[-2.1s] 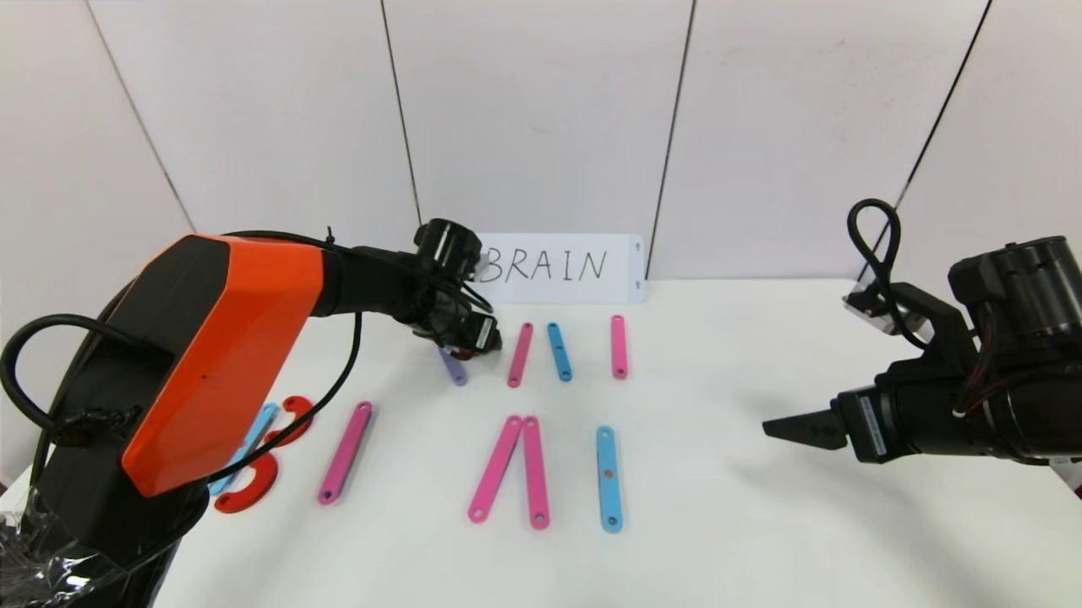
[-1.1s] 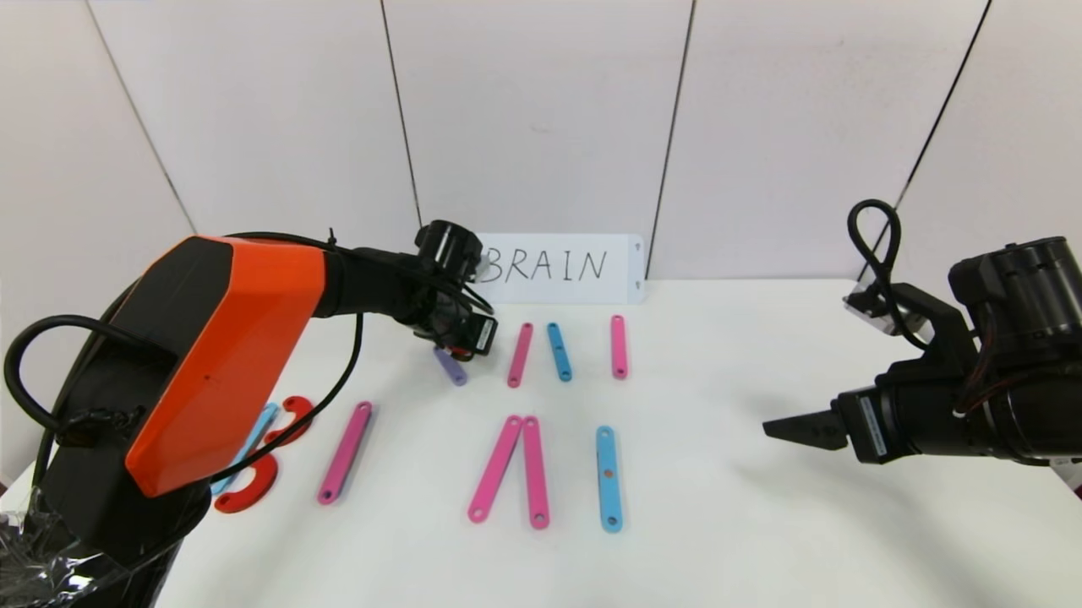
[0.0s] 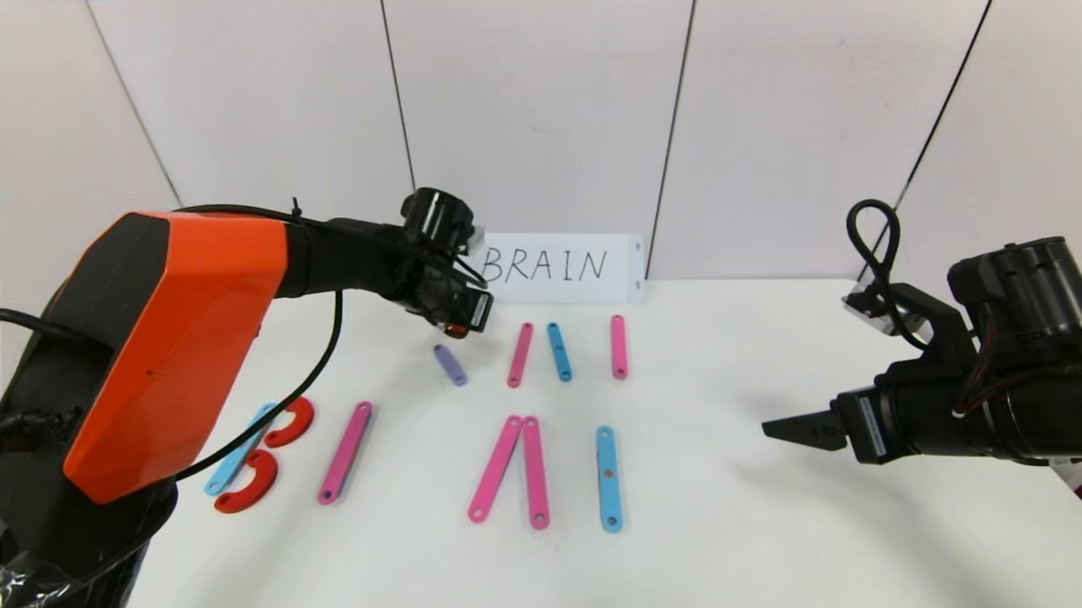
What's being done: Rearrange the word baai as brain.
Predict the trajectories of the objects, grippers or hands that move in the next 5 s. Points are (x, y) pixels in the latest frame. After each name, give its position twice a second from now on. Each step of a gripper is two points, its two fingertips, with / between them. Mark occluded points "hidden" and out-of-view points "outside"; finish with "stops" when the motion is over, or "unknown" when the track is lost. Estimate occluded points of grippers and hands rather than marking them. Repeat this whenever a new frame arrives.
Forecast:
small red curved piece: (462, 326) (431, 355) (403, 382) (394, 399) (392, 411) stops
robot's left gripper: (468, 316)/(477, 318) (433, 338)/(443, 340) (411, 375)/(422, 376) (400, 390)/(411, 391) (400, 405)/(411, 406) (400, 409)/(410, 410) (396, 409)/(407, 410) (388, 408)/(413, 411) (370, 402)/(440, 409) (388, 371)/(460, 366) (394, 365)/(463, 354)

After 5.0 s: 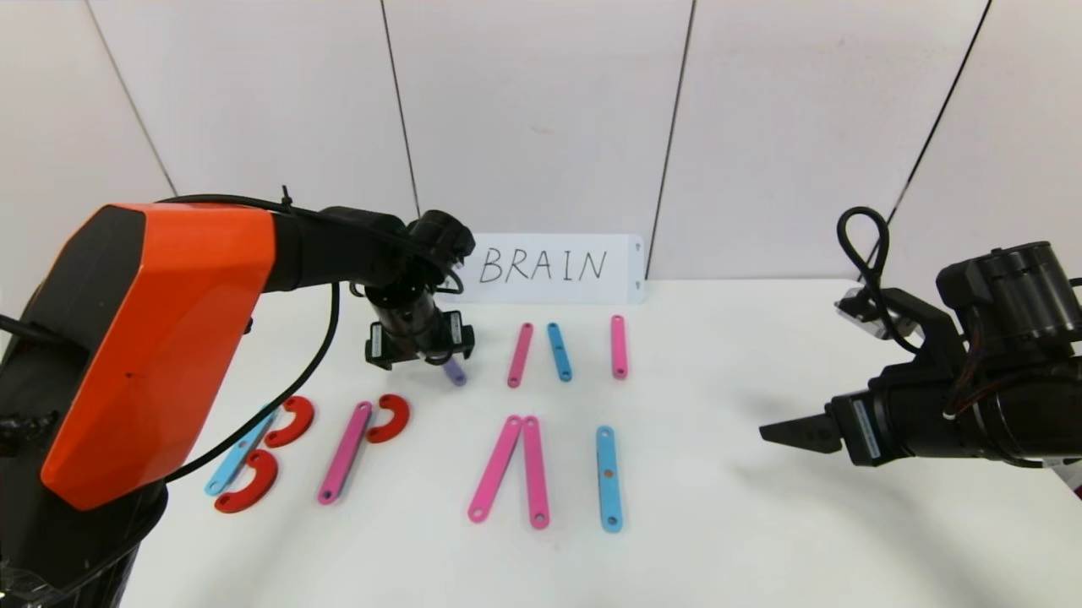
short purple strip: (450, 365) (450, 365) (446, 366) (437, 368) (430, 366) (419, 371) (399, 392) (392, 414) (387, 443) (379, 470) (377, 474)
robot's left gripper: (394, 365)/(463, 354) (400, 368)/(466, 356) (423, 369)/(453, 363) (435, 369)/(444, 367) (434, 363)/(444, 361) (419, 369)/(429, 367) (395, 396)/(406, 393) (381, 411)/(392, 407) (384, 440)/(396, 436) (372, 470)/(383, 466) (370, 472)/(382, 467)

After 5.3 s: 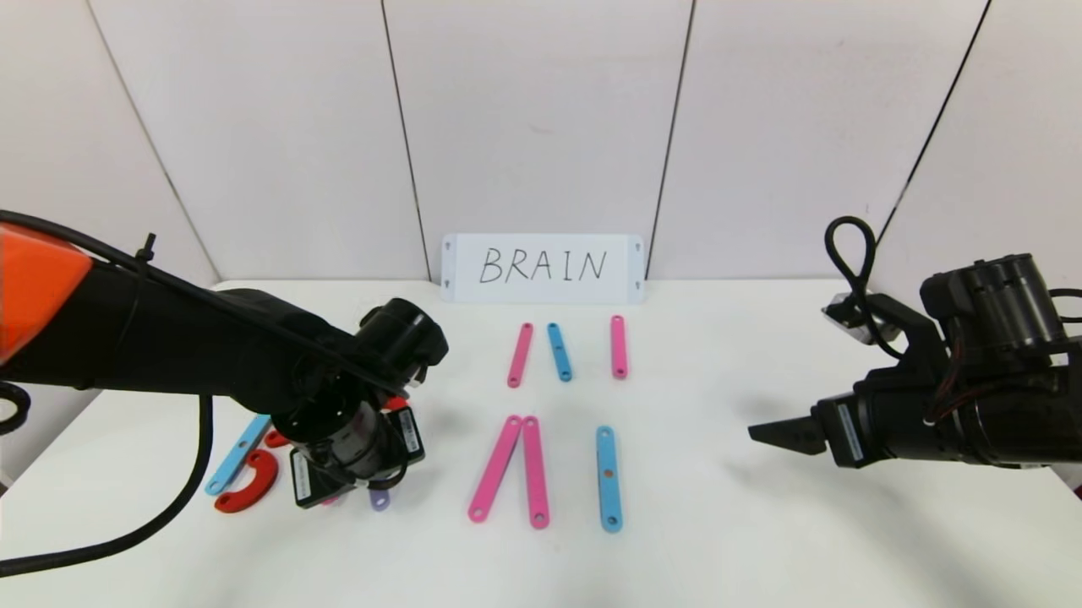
robot's left gripper: (370, 476)/(382, 471) (370, 480)/(382, 475) (370, 481)/(382, 476) (373, 478)/(385, 474) (371, 478)/(383, 473) (370, 477)/(384, 472) (347, 487)/(408, 463) (339, 490)/(425, 455) (337, 480)/(426, 446) (292, 431)/(368, 402) (266, 382)/(330, 371)
robot's right gripper: (757, 446)/(820, 427) (756, 448)/(820, 429) (756, 448)/(819, 429) (756, 451)/(819, 431) (755, 452)/(818, 432) (754, 453)/(817, 433) (753, 454)/(817, 434) (751, 455)/(814, 434) (752, 452)/(814, 431) (758, 422)/(822, 403) (760, 369)/(828, 354)

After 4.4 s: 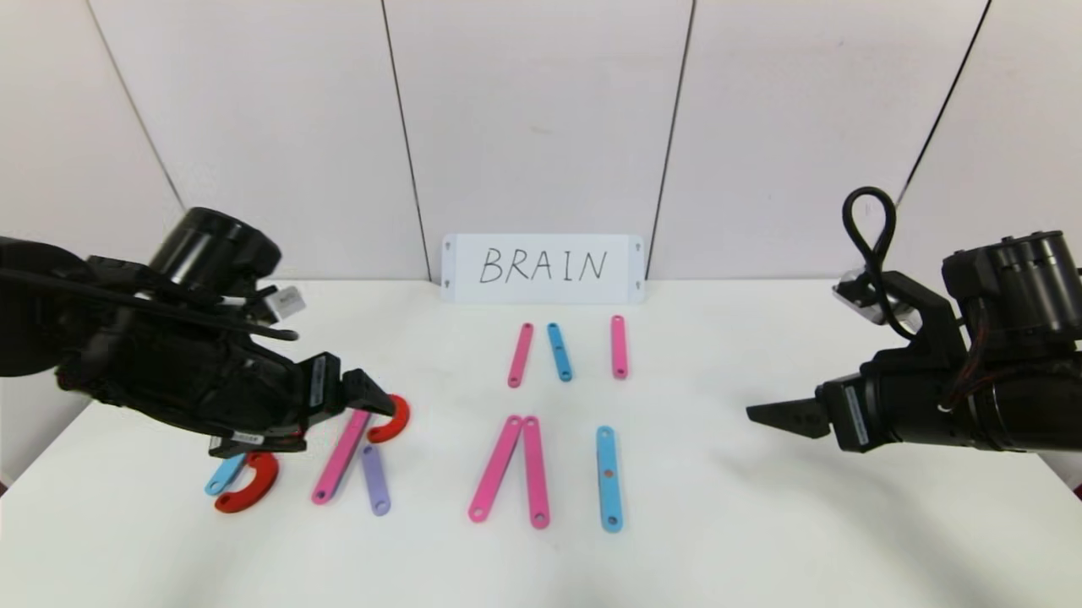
robot's left gripper: (302, 442)/(383, 410) (269, 390)/(333, 375) (260, 335)/(322, 327) (234, 293)/(296, 291) (230, 287)/(293, 285) (233, 288)/(296, 286) (235, 289)/(297, 288) stops
robot's right gripper: (756, 427)/(819, 407) (758, 378)/(825, 362) (758, 343)/(826, 326) (718, 296)/(790, 285) (616, 294)/(689, 283) (533, 317)/(601, 303) (493, 346)/(557, 329) (480, 356)/(541, 339) (482, 371)/(541, 354) (491, 373)/(534, 360) (509, 368)/(517, 366)

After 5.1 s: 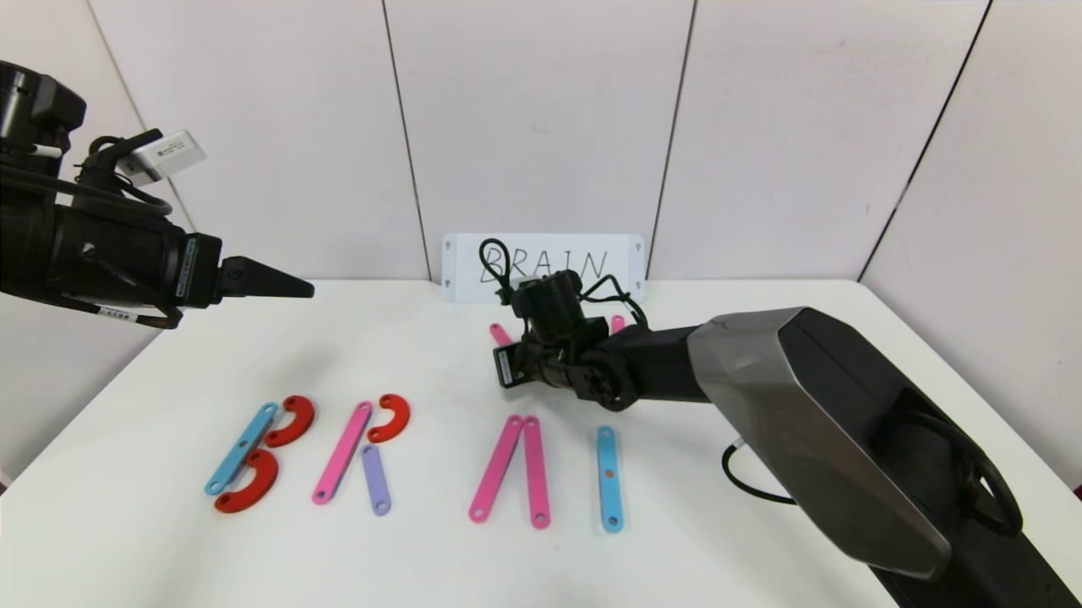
narrow pink strip: (514, 353) (532, 327) (554, 311) (604, 365) (653, 418) (666, 445) (665, 457) stops
robot's right gripper: (509, 368)/(517, 366) (514, 350)/(521, 347) (551, 320)/(560, 319) (617, 362)/(628, 361) (655, 433)/(666, 433) (662, 462)/(674, 462) (663, 471)/(675, 471) (665, 473)/(676, 474) (665, 476)/(679, 477) (641, 475)/(703, 477) (624, 442)/(705, 444)

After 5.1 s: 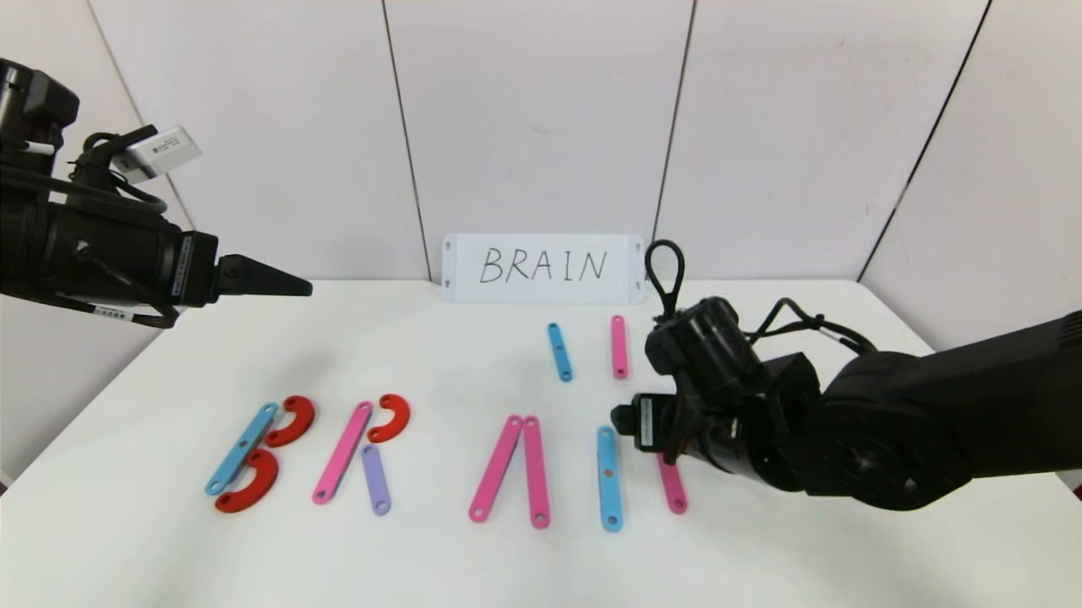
narrow blue strip: (560, 351) (560, 351) (560, 351) (560, 351) (560, 351) (561, 351) (564, 351) (579, 350) (602, 348) (684, 406) (712, 431)
robot's right gripper: (621, 431)/(703, 431) (596, 358)/(671, 348) (560, 337)/(626, 325) (543, 350)/(602, 335) (537, 364)/(594, 348) (550, 364)/(579, 357) (560, 363)/(568, 361) (562, 357)/(570, 355) (598, 359)/(606, 357) (680, 417)/(687, 413) (706, 442)/(712, 437)

